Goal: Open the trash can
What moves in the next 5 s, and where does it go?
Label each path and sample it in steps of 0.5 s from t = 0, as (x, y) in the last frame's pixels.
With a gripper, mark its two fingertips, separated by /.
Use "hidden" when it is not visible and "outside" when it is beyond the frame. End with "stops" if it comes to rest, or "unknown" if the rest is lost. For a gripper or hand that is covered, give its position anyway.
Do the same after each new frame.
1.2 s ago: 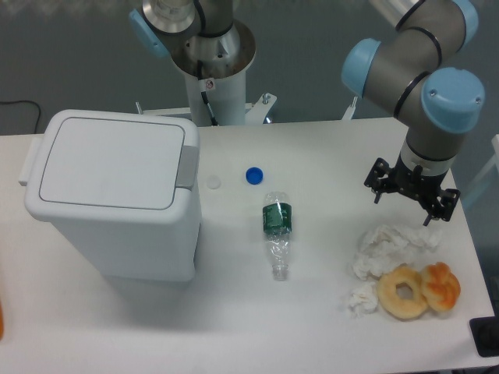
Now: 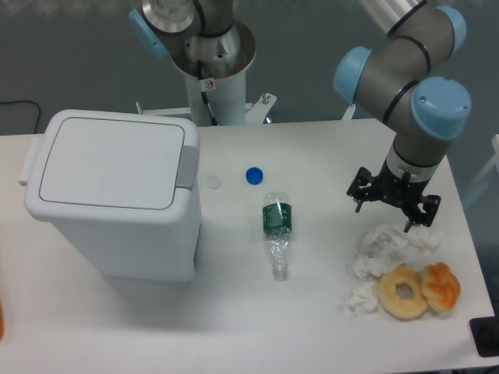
white lidded trash can: (115, 192) (115, 192) (115, 192) (115, 192) (115, 192) (115, 192) (115, 192) (112, 192) (112, 192) (111, 190) (107, 180)
gripper: (403, 228)/(359, 211) (403, 232)/(356, 222) (359, 237)/(339, 233) (275, 221)/(271, 220) (223, 178)/(218, 176) (199, 175)/(192, 172) (198, 176)/(191, 174) (194, 177)/(187, 174) (194, 177)/(188, 174) (195, 179)/(188, 177) (199, 179)/(188, 174)

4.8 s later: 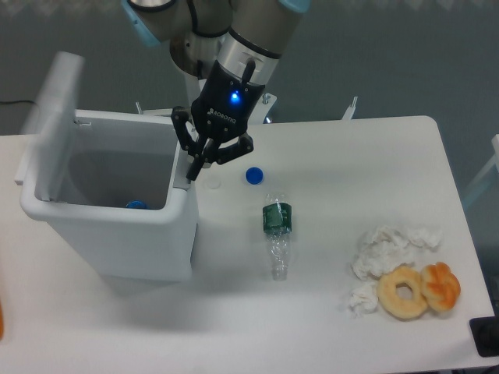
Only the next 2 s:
gripper: (195, 179)/(188, 176) (233, 183)/(195, 170) (299, 203)/(247, 192) (363, 227)/(316, 222) (383, 229)/(341, 209)

